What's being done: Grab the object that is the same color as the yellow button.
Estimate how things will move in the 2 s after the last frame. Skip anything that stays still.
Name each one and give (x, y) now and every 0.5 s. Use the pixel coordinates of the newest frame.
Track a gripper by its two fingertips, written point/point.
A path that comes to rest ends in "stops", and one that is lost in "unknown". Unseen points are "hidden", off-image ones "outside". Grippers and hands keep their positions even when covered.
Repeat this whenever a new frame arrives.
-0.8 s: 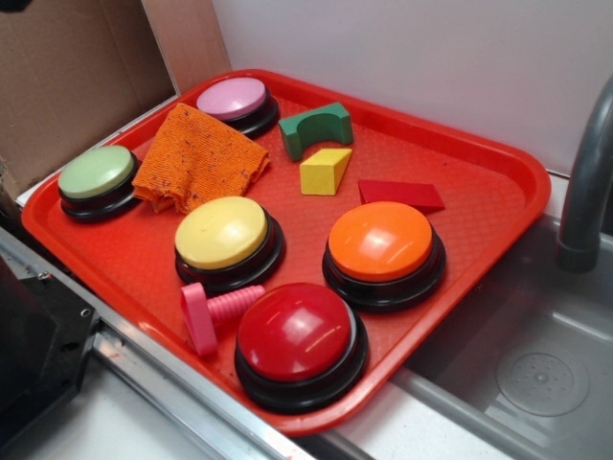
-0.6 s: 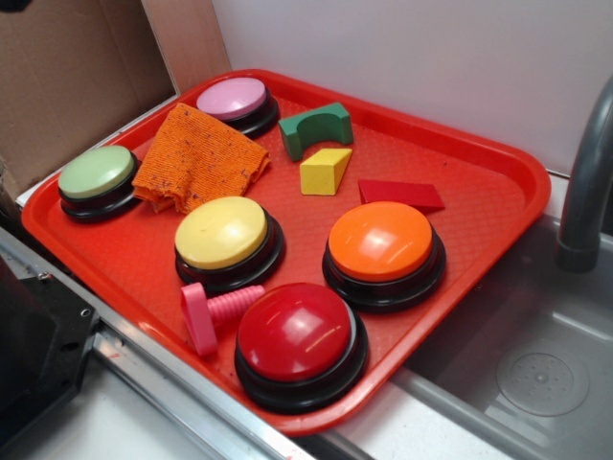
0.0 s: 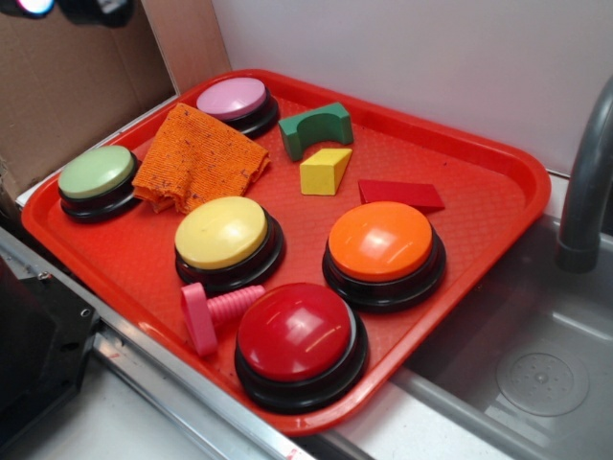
robot's right gripper: (54, 16)/(117, 21) (203, 74)/(278, 65) (269, 138)/(340, 128) (306, 181)/(371, 172) (307, 181)/(356, 177)

